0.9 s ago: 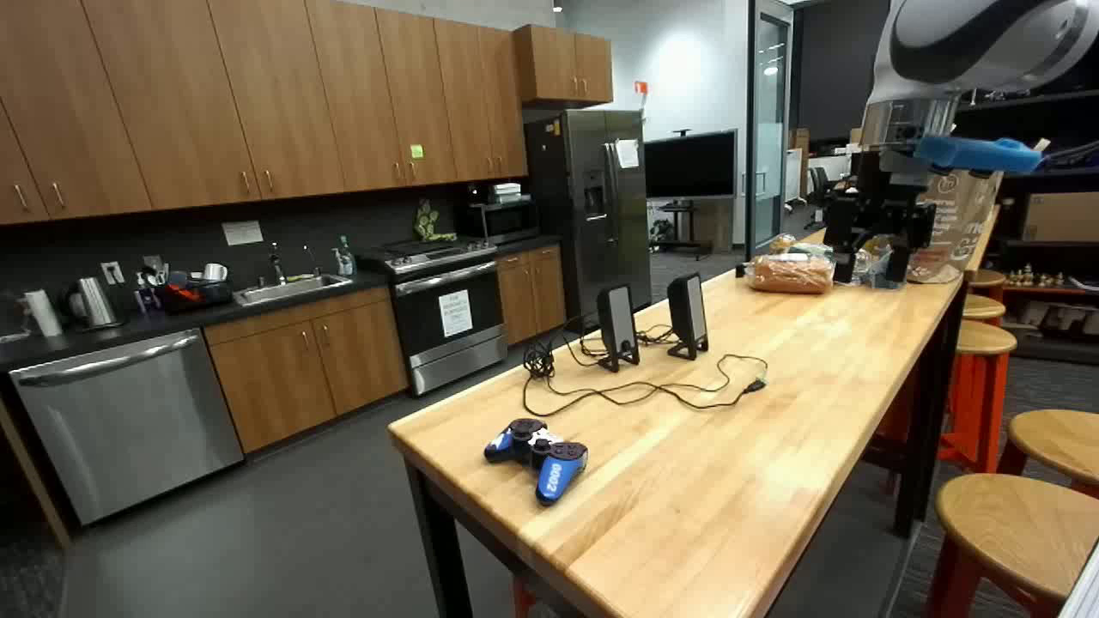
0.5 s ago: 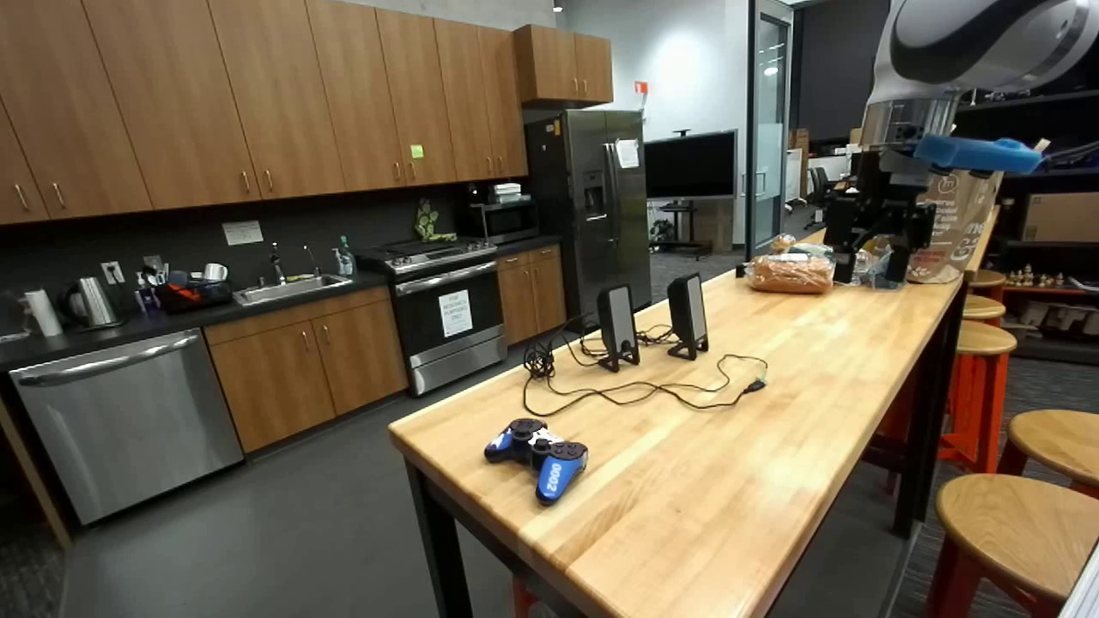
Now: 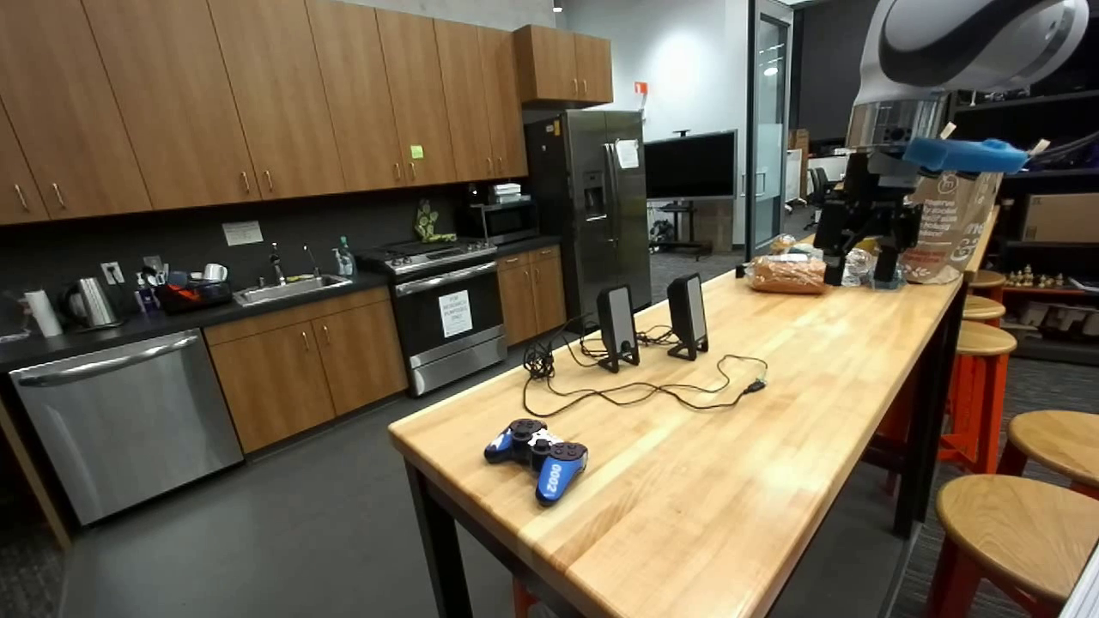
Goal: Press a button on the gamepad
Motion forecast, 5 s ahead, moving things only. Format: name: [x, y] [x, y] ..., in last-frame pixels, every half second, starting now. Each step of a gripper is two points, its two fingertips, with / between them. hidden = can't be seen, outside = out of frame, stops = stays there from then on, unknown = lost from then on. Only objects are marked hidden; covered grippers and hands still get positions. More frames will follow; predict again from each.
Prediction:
black two-finger robot gripper: [833, 285]/[883, 280] [778, 304]/[820, 291] [708, 328]/[746, 309] [637, 352]/[671, 328] [599, 377]/[621, 362] [567, 401]/[575, 396] [566, 415]/[574, 411] [565, 430]/[572, 426] [565, 442]/[572, 439] stops

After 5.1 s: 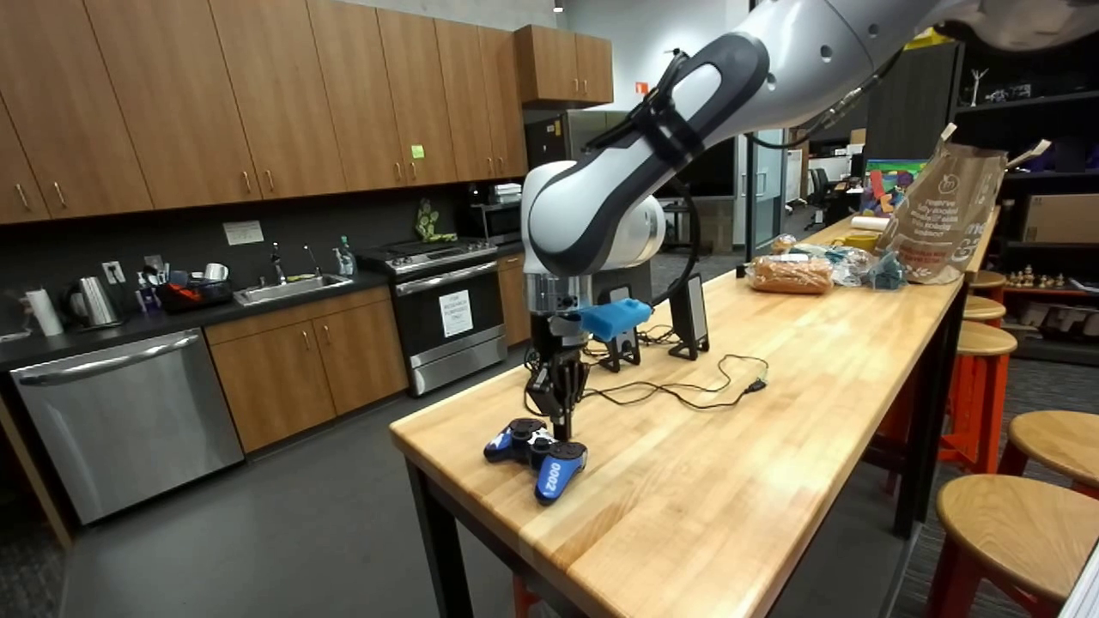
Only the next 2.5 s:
black two-finger robot gripper: [561, 446]/[568, 443] [562, 450]/[569, 446] [563, 426]/[570, 422] [612, 404]/[627, 395] [661, 383]/[683, 367] [694, 369]/[721, 348]

